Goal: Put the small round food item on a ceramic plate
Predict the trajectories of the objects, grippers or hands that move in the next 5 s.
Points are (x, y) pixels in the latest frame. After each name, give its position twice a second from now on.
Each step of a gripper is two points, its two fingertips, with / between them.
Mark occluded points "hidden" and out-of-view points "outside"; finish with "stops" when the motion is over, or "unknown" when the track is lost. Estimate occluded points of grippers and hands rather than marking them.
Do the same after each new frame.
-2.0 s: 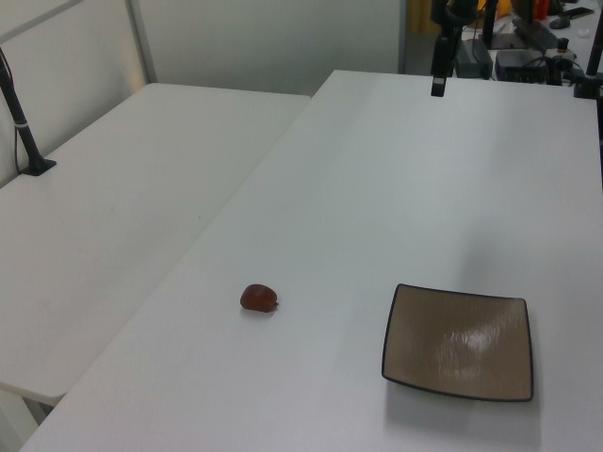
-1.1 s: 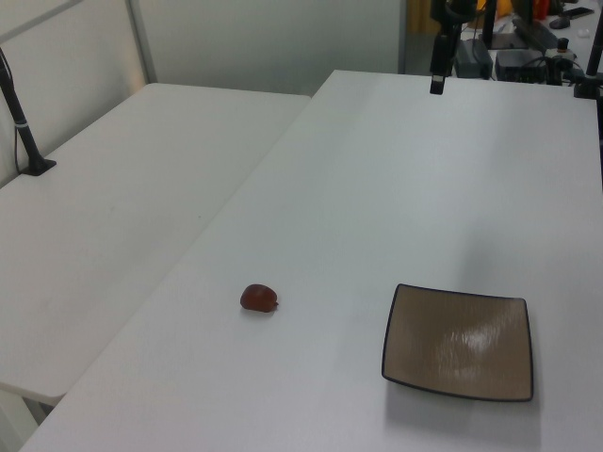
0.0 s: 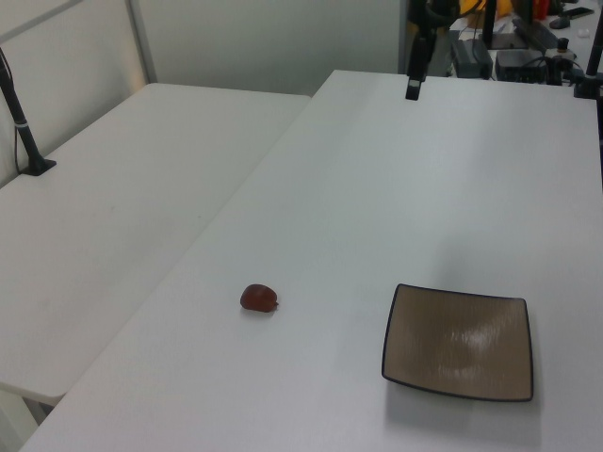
small reddish-brown round food item: (259, 299) (259, 299) (259, 299) (259, 299) (259, 299) (259, 299) (259, 298) (259, 296) (253, 285) (264, 236) (310, 183)
gripper: (420, 83)/(413, 100) (366, 111)/(354, 126) (310, 164)/(291, 181) (287, 206)/(267, 225) (277, 250)/(258, 273) (271, 272)/(255, 298) (271, 283)/(258, 308) (264, 295)/(257, 309) (257, 290)/(253, 299) (257, 234)/(252, 242) (295, 181)/(290, 189)

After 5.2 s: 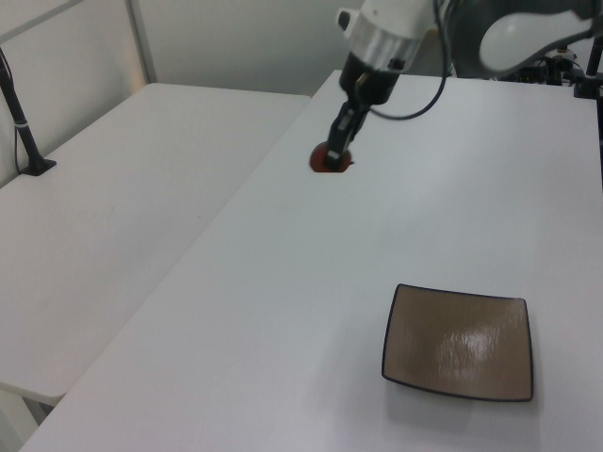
small reddish-brown round food item: (331, 158) (385, 158) (434, 203) (464, 269) (466, 319) (467, 347) (467, 352) stops
gripper: (333, 161)/(328, 168) (393, 158)/(390, 165) (437, 201)/(436, 209) (475, 269)/(477, 279) (465, 322)/(467, 333) (468, 345)/(470, 358) (466, 334)/(469, 362) (443, 263)/(444, 297) (443, 126)/(431, 150) (463, 66)/(442, 84) (463, 61)/(445, 77)

